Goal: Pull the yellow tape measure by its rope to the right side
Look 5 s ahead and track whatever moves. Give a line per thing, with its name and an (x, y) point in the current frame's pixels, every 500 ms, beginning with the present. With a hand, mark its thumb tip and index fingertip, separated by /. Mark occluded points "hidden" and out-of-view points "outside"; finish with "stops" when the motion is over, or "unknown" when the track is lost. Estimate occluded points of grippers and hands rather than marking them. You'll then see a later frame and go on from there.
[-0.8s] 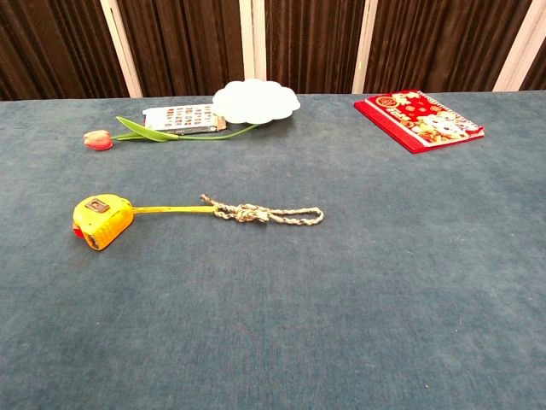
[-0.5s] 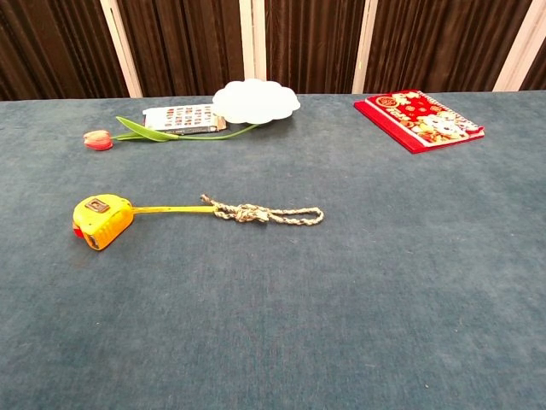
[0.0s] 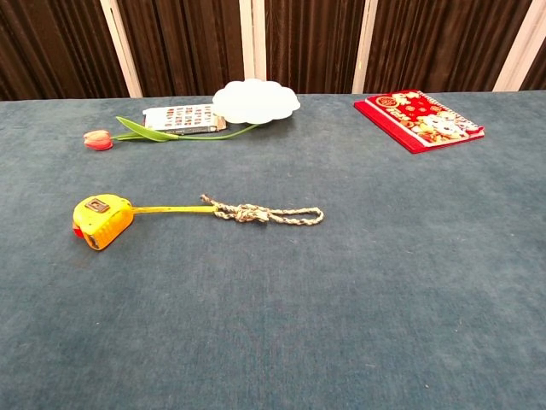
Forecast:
yellow tape measure: (104, 220) (104, 220) (104, 220) (104, 220) (104, 220) (104, 220) (104, 220) (104, 220) (123, 220) (174, 218) (245, 210)
knotted braided rope: (261, 213) (261, 213) (261, 213) (261, 213) (261, 213) (261, 213) (262, 213) (259, 210) (281, 190) (329, 163) (394, 137)
five-fingered robot hand: outside (504, 141)/(474, 70) (413, 179)/(397, 138) (334, 212)/(331, 197) (319, 220)/(318, 208) (310, 227)/(311, 217) (309, 229)/(311, 223) (307, 215)/(310, 210) (333, 185)/(336, 180) (386, 148)/(390, 143) (450, 113)/(453, 107)

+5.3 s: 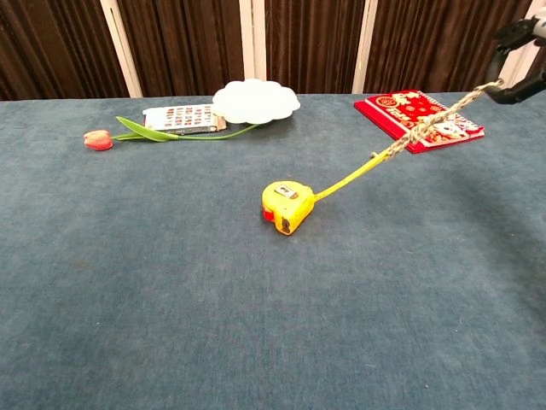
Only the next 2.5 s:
yellow tape measure: (288, 206) (352, 198) (421, 191) (484, 185) (497, 185) (497, 185)
knotted braided rope: (433, 121) (492, 112) (531, 126) hidden hidden hidden

